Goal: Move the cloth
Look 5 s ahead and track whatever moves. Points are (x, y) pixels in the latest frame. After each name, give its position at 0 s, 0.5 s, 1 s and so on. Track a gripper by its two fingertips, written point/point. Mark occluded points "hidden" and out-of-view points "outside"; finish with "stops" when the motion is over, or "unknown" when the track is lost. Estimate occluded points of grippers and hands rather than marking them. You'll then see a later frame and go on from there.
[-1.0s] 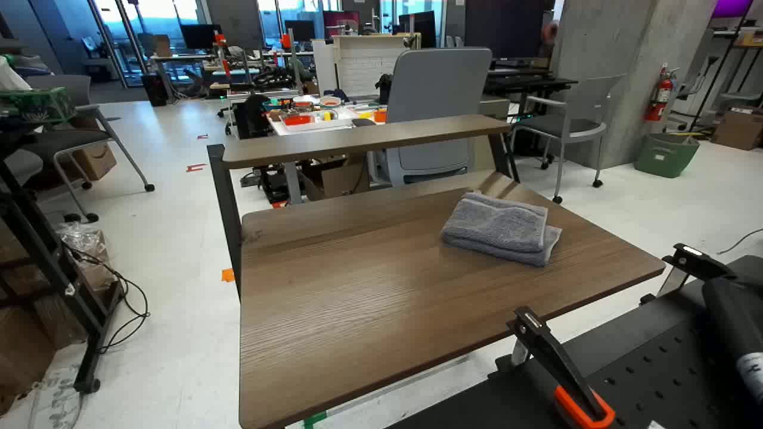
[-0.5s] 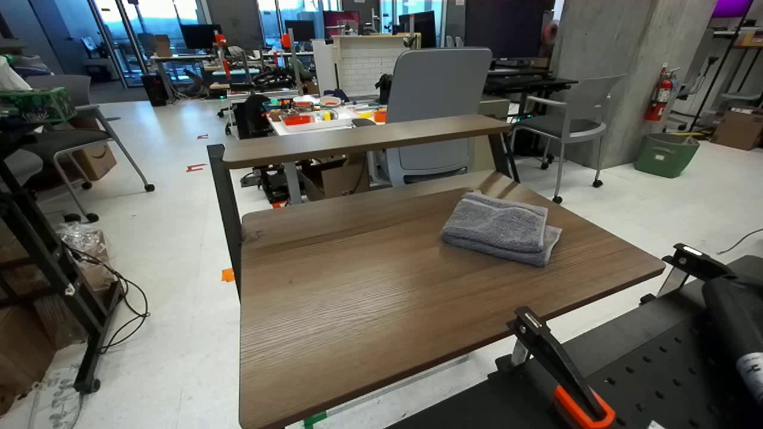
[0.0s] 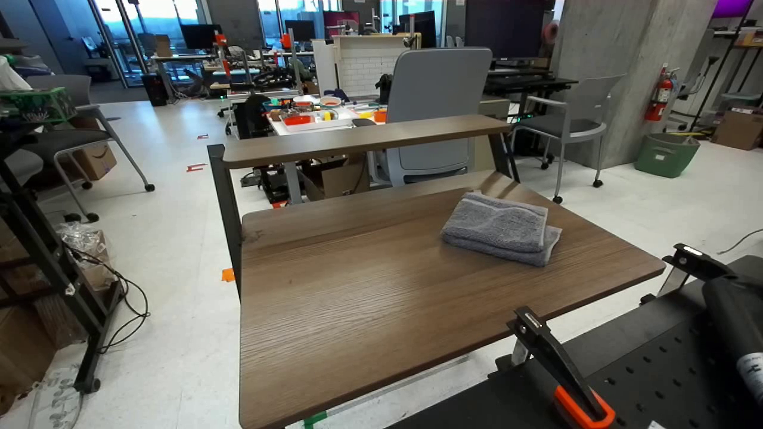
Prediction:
gray folded cloth: (501, 229) (501, 229) (501, 229) (501, 229) (501, 229) (501, 229) (501, 229) (501, 229) (478, 230) (435, 234) (387, 243)
gripper: outside outside (672, 117)/(580, 109) (646, 167)/(572, 156) (598, 185)/(538, 176) (593, 189)/(532, 182) (578, 199)/(525, 189) (541, 219)/(496, 205) (527, 232)/(486, 216) (472, 234)/(433, 218) (413, 242)/(372, 227)

